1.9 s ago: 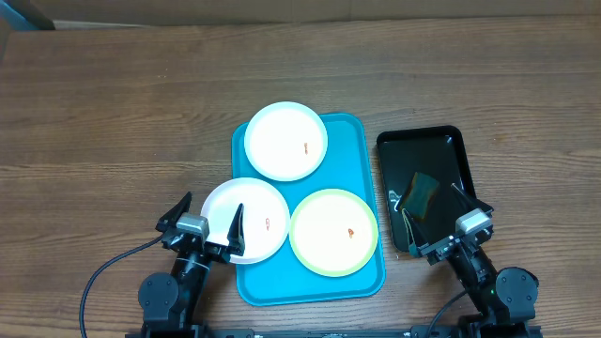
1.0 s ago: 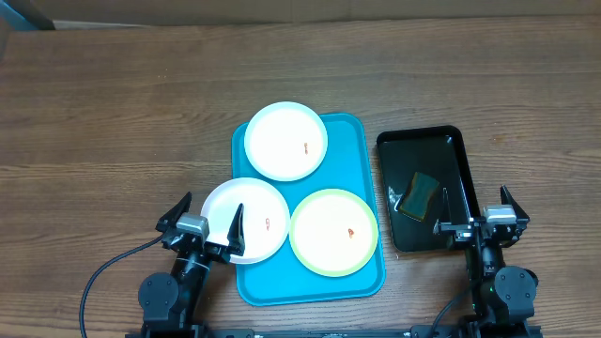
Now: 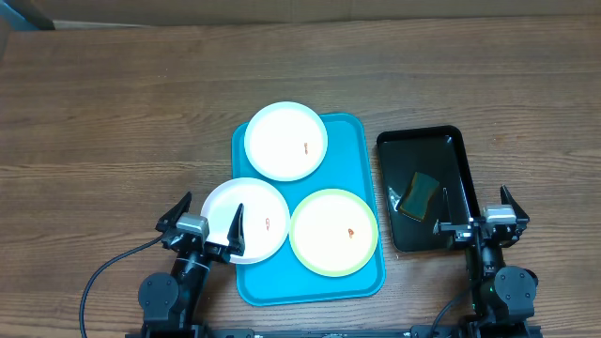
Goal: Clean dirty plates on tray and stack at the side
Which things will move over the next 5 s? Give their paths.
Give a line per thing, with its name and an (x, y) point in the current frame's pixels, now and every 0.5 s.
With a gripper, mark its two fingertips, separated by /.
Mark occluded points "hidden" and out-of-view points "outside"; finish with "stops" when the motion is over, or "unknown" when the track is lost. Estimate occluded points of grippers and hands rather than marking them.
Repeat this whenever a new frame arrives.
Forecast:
robot's left gripper: (193, 194)/(241, 206) (193, 194)/(241, 206) (193, 194)/(241, 206) (192, 194)/(240, 205) (200, 195)/(245, 207) (225, 192)/(266, 227) (210, 211)/(256, 235) (226, 207)/(266, 227) (213, 236)/(256, 233) (221, 196)/(267, 200) (288, 175)/(334, 193)
robot's right gripper: (446, 191)/(500, 189) (446, 191)/(500, 189) (446, 191)/(500, 189) (447, 189)/(503, 187) (426, 199)/(477, 185) (401, 219)/(442, 190) (416, 218)/(459, 199) (389, 191)/(422, 190) (406, 195)/(434, 208) (403, 193)/(430, 205) (404, 201)/(433, 212)

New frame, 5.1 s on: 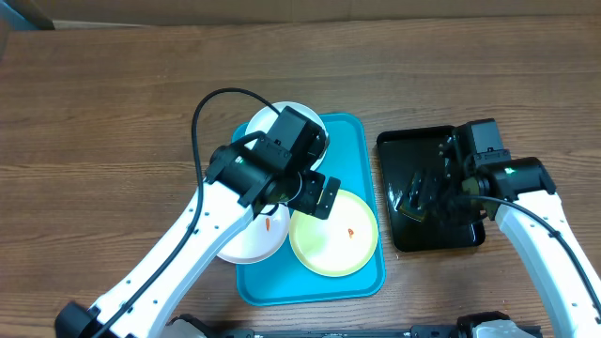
pinkish white plate: (245, 221) (245, 221) (245, 221) (245, 221) (245, 221) (245, 221) (245, 221) (245, 221) (247, 228) (253, 259) (249, 260)
green and yellow sponge: (419, 196) (419, 196) (416, 196) (419, 199) (424, 205) (427, 204) (428, 205) (426, 206) (418, 199) (408, 209) (404, 210)
robot's left gripper: (283, 184)/(330, 199) (273, 187)/(321, 202) (252, 205)/(302, 223) (264, 198)/(314, 213) (270, 199)/(318, 216) (268, 201)/(317, 217) (246, 220)/(297, 225) (279, 231)/(305, 233) (283, 245)/(302, 244) (292, 244)/(306, 242) (268, 246)/(294, 242)
robot's right gripper: (409, 197)/(438, 208) (419, 196)/(431, 202) (422, 201)/(422, 201) (417, 191)/(437, 197) (421, 212)/(422, 212) (427, 195)/(450, 203) (432, 202)/(441, 206) (433, 210)/(433, 210) (423, 200)/(423, 200) (407, 213)/(407, 213) (406, 213)/(406, 213)

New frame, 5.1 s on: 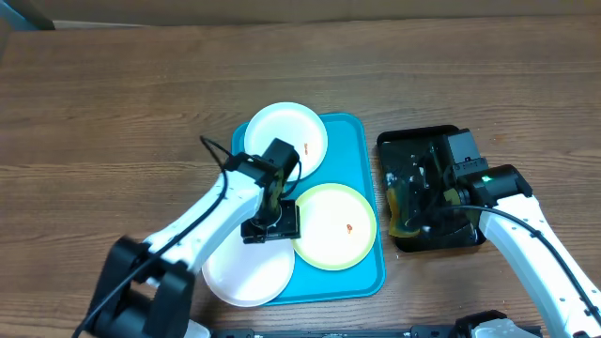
pinkish white plate: (248, 260) (248, 260) (248, 260) (247, 257) (247, 253) (247, 253) (241, 249) (231, 242) (222, 241) stops
robot's left gripper: (265, 241)/(293, 238) (211, 255)/(251, 245) (193, 262)/(227, 243) (202, 250)/(217, 241) (201, 216)/(212, 212) (189, 252)/(220, 237) (207, 246)/(208, 245) (199, 200)/(207, 196) (211, 216)/(215, 215) (178, 255)/(202, 234) (169, 264)/(183, 245)

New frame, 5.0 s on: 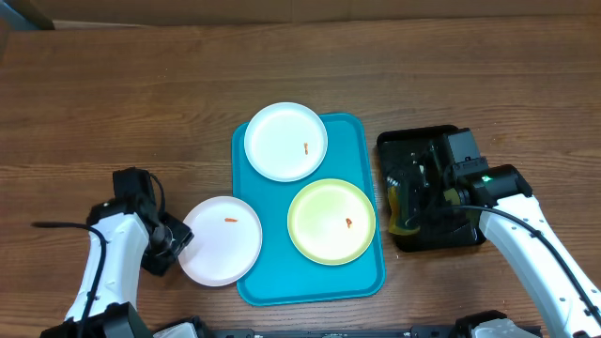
pinkish white plate: (220, 241) (206, 219) (209, 197) (235, 207) (224, 203) (212, 206) stops
pale mint white plate: (285, 141) (285, 141) (285, 141) (287, 140) (293, 134) stops
green and yellow sponge: (403, 209) (403, 209) (403, 209) (403, 209) (403, 209) (401, 208) (389, 208) (357, 212) (345, 212) (354, 210) (367, 209)
robot's left gripper: (169, 264)/(183, 245) (182, 257)/(182, 256) (174, 221)/(174, 221) (195, 209)/(195, 209) (188, 204)/(213, 200) (244, 199)/(266, 199) (280, 215)/(294, 216) (291, 223)/(292, 223) stops
robot's right gripper: (406, 211)/(406, 211) (406, 211)/(406, 211) (405, 211)/(406, 211) (405, 211)/(405, 211) (405, 210)/(405, 210) (405, 209)/(405, 209) (392, 209)/(392, 209) (358, 214)/(358, 214) (342, 222)/(342, 222) (358, 212)/(358, 212) (377, 211)/(377, 211)

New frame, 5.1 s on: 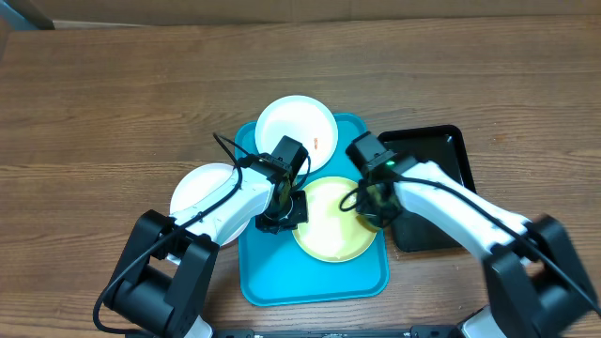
yellow-green plate: (334, 220) (330, 222) (331, 224) (345, 205) (390, 156) (423, 137) (425, 139) (424, 139) (423, 139) (420, 139) (421, 129)
green and yellow sponge: (370, 208) (403, 197) (412, 196) (420, 195) (421, 195) (421, 195) (421, 195) hidden hidden hidden (421, 195)
robot's left gripper: (291, 227)/(291, 227) (286, 229)/(286, 229) (287, 228)/(287, 228) (292, 215)/(292, 215) (345, 140)/(345, 140) (381, 136)/(382, 136) (403, 122)/(403, 122) (402, 118)/(402, 119) (402, 122)/(402, 122) (401, 122)/(401, 122) (388, 106)/(388, 107)
robot's right gripper: (382, 210)/(382, 210) (429, 181)/(429, 181) (417, 196)/(438, 202) (426, 174)/(467, 186) (458, 175)/(498, 195) (466, 185)/(505, 209) (465, 186)/(505, 210) (466, 186)/(509, 211) (559, 193)/(579, 244) (555, 191)/(571, 242) (551, 195)/(567, 245)

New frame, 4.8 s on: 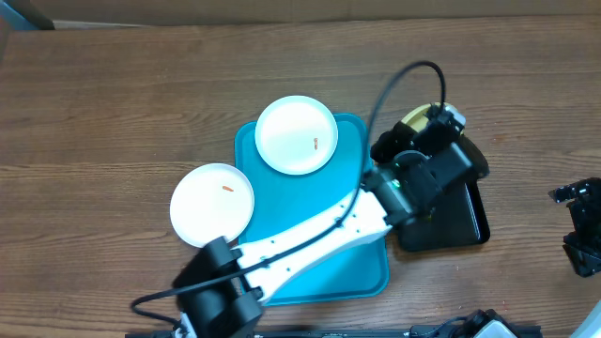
yellow-green plate: (418, 139) (424, 115) (431, 130) (424, 130) (346, 146) (181, 139) (118, 184) (115, 206) stops
robot's left gripper: (397, 123)/(397, 123) (397, 97)/(397, 97) (418, 104)/(418, 104) (414, 103)/(414, 103) (307, 110)/(307, 110) (125, 142)/(125, 142) (88, 224)/(88, 224) (77, 237)/(88, 212) (167, 199)/(185, 184) (230, 182)/(251, 183) (247, 191)/(261, 191)
robot's right gripper: (552, 194)/(568, 245) (551, 195)/(567, 246) (551, 195)/(567, 246) (551, 195)/(567, 246) (551, 195)/(567, 246) (551, 195)/(567, 246) (551, 195)/(567, 246) (551, 195)/(567, 246) (559, 187)/(575, 237) (500, 175)/(519, 209) (471, 183)/(498, 208)

